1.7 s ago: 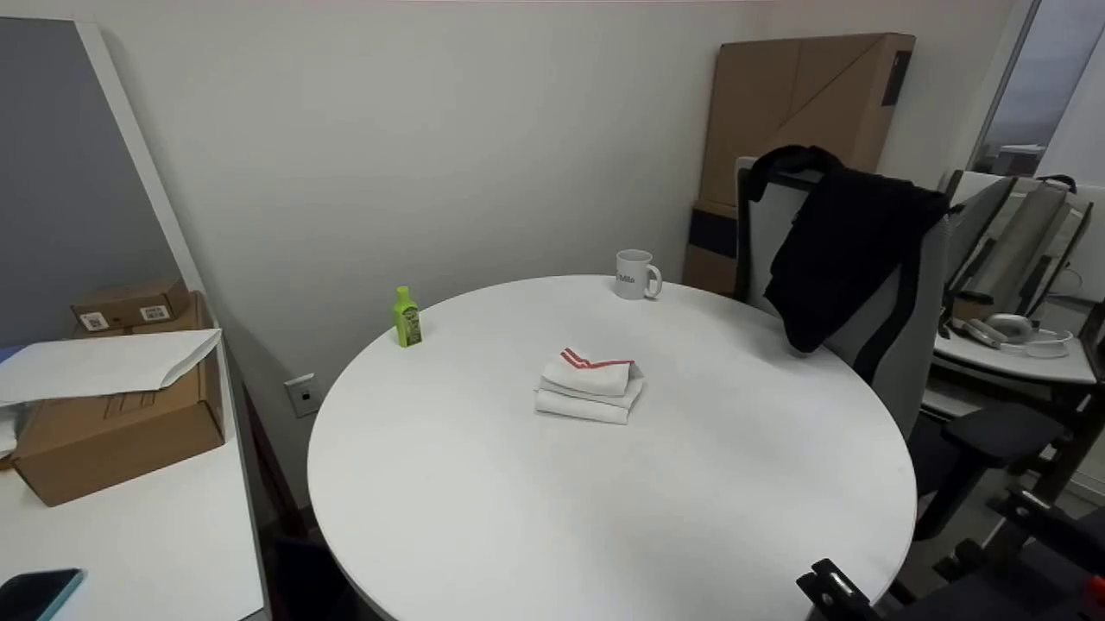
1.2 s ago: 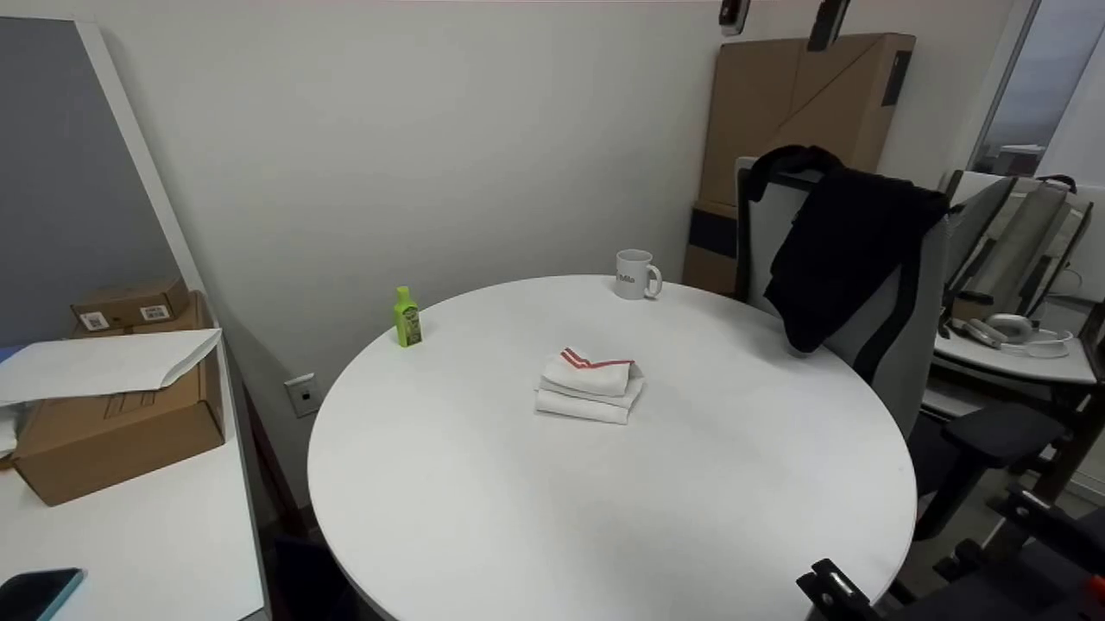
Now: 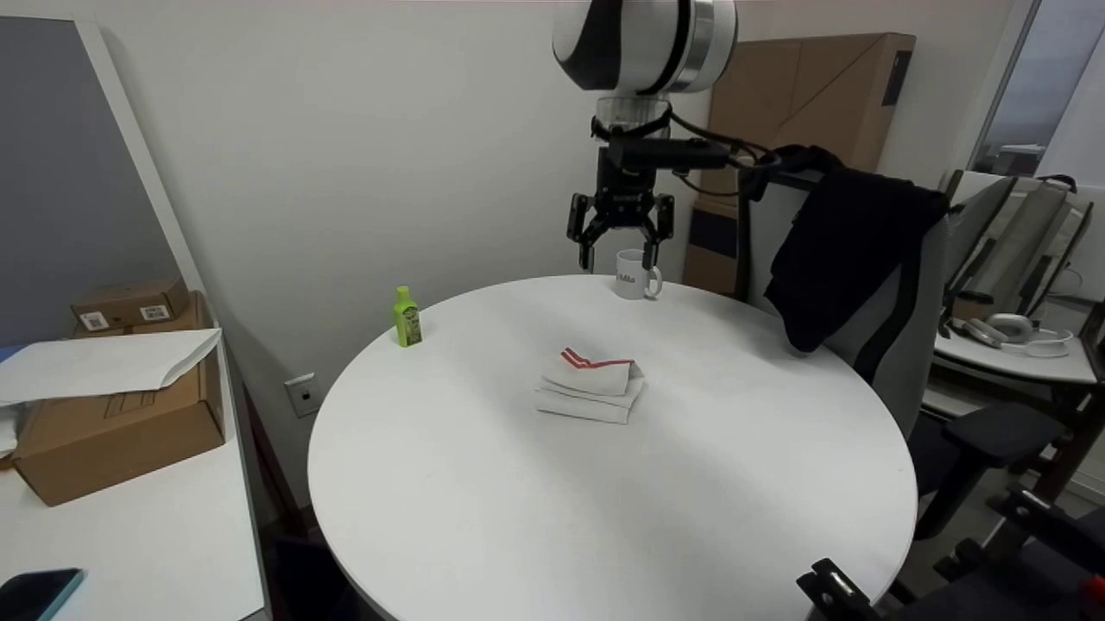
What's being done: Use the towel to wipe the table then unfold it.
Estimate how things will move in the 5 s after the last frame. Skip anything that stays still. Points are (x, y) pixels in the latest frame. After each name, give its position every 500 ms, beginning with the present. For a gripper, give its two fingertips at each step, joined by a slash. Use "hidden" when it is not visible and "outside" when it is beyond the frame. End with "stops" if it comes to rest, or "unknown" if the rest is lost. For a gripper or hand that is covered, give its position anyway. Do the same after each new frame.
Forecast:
white towel with red stripes: (591, 386) (591, 386) (591, 386) (591, 386) (587, 388) (583, 390) (587, 427) (647, 468) (701, 469) (692, 422) (664, 395)
gripper: (647, 269)/(591, 273) (630, 308)/(581, 319) (620, 333)/(572, 342) (616, 368)/(570, 379) (602, 378)/(579, 383) (589, 380)/(583, 382) (580, 412)/(573, 414) (632, 462)/(625, 465) (752, 459)/(744, 460) (738, 397)/(730, 398) (644, 385)/(638, 386)

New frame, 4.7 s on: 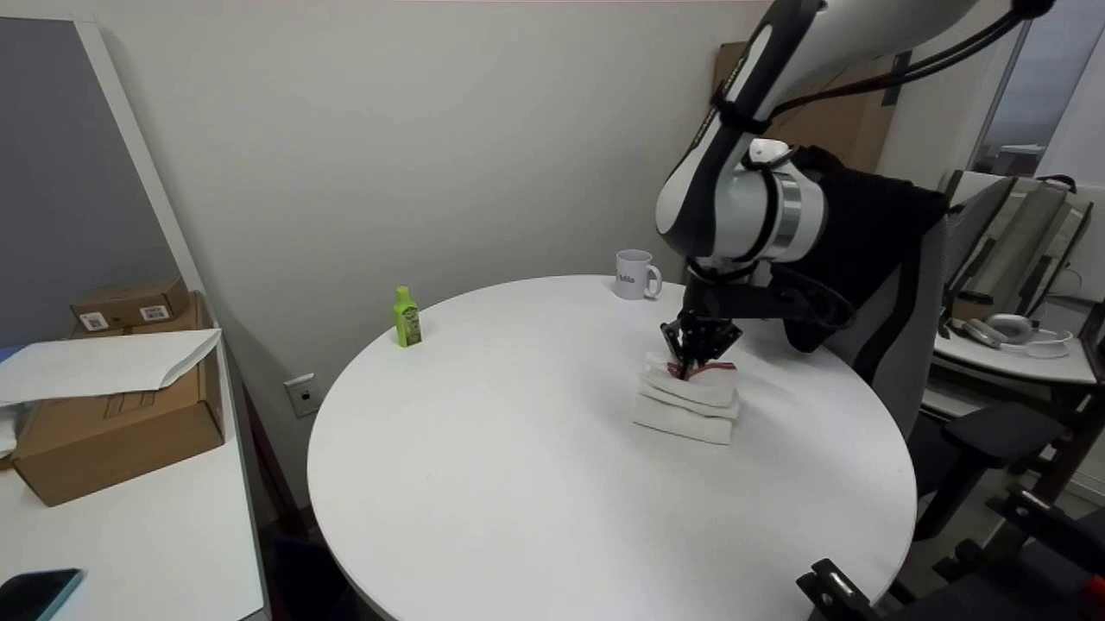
white towel with red stripes: (687, 400) (643, 390) (599, 379) (646, 403) (692, 427) (709, 436) (664, 416) (688, 386) (727, 389) (753, 446) (730, 461)
gripper: (690, 381)/(683, 382) (622, 388)/(616, 389) (604, 372)/(598, 373) (679, 363)/(673, 364) (747, 393)/(740, 394) (701, 438)/(695, 441) (662, 416)/(655, 418) (666, 367)/(660, 369) (743, 368)/(737, 370) (754, 427)/(749, 430) (718, 456)/(713, 461)

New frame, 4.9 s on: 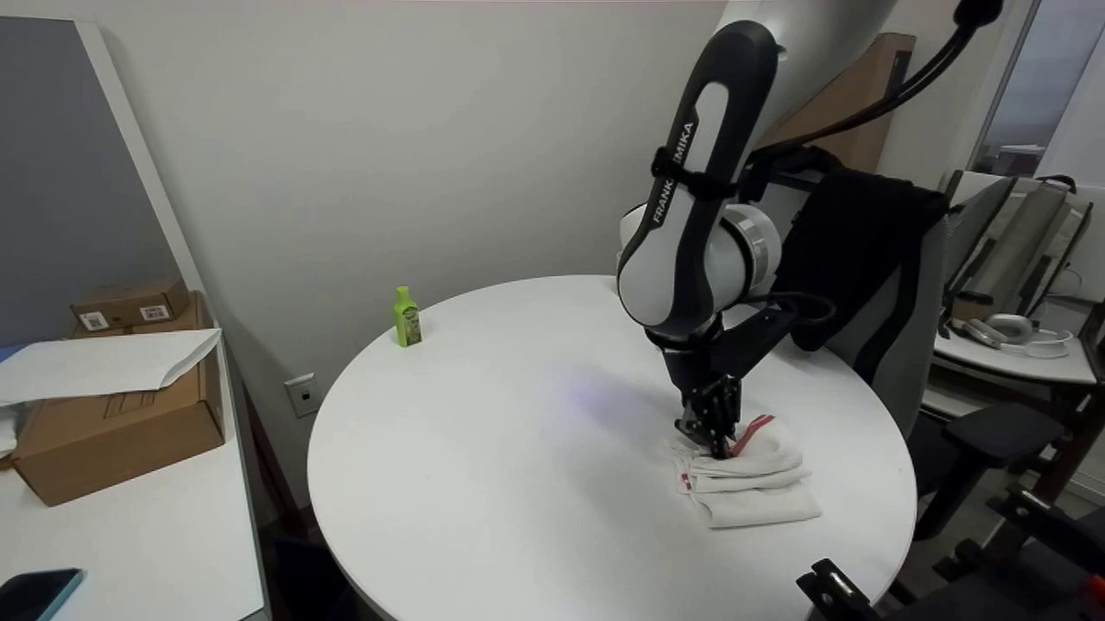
white towel with red stripes: (744, 473) (690, 430) (652, 399) (638, 388) (624, 377) (616, 371) stops
gripper: (733, 459)/(729, 465) (671, 426)/(665, 431) (650, 379)/(644, 382) (655, 362)/(635, 370) (643, 353)/(600, 365) (642, 323)/(597, 334) (642, 333)/(598, 346) (653, 331)/(617, 356) (643, 335)/(613, 370) (651, 337)/(623, 374) (636, 343)/(613, 378)

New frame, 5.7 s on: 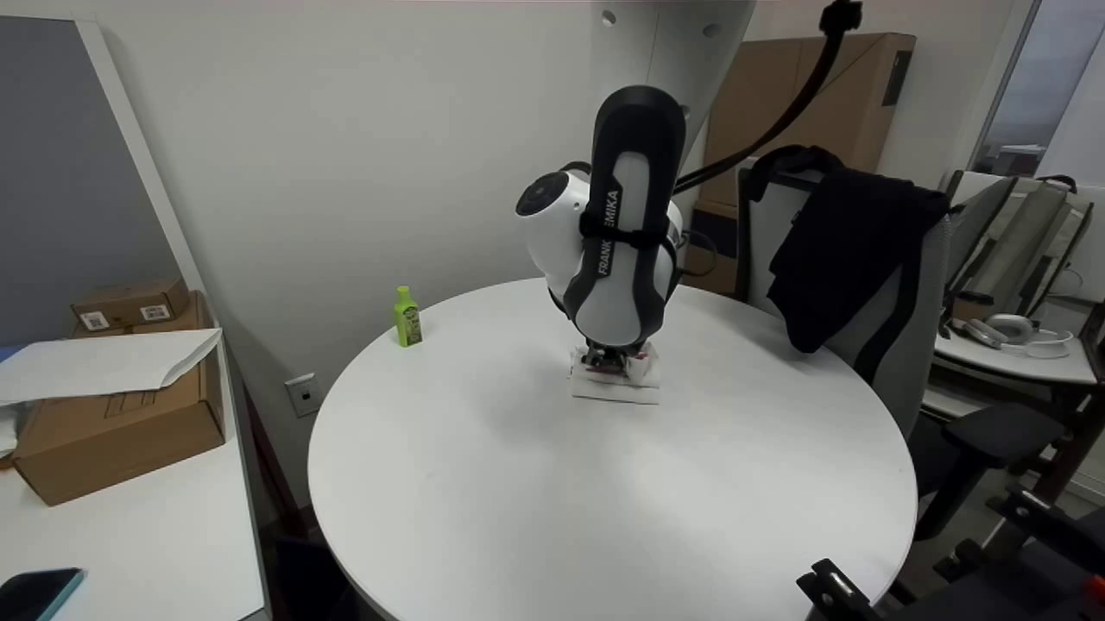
white towel with red stripes: (616, 371) (612, 344) (606, 302) (615, 219) (639, 138) (668, 140) (697, 141) (735, 172) (808, 169) (739, 234) (670, 298)
gripper: (622, 360)/(620, 364) (617, 310)/(614, 313) (611, 198)/(606, 200) (624, 58)/(619, 59) outside outside outside outside outside (724, 57)/(718, 55) (658, 151)/(652, 150)

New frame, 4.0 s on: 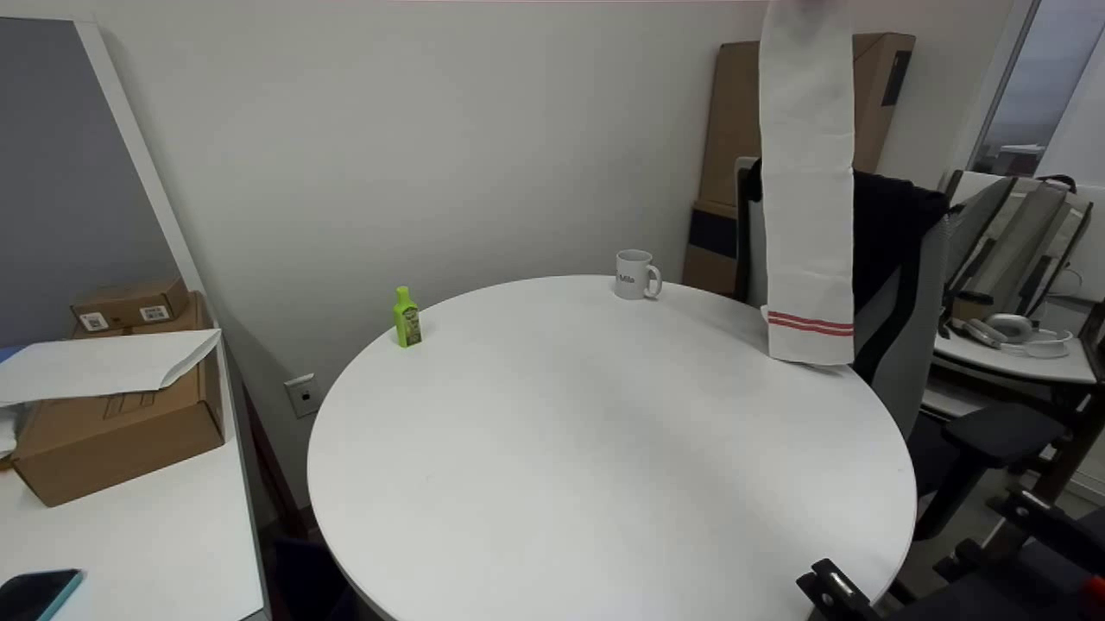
white towel with red stripes: (808, 169) (739, 234) (670, 298) (645, 346) (626, 381) (612, 403) (599, 420) (588, 435) stops
gripper: outside (724, 57)/(718, 55) (658, 151)/(652, 150) (595, 224)/(589, 224) (558, 288)/(551, 287) (505, 335)/(498, 335) (463, 365)/(452, 364) (464, 369)/(410, 360) (478, 359)/(404, 345) (552, 345)/(483, 335) (671, 305)/(604, 302)

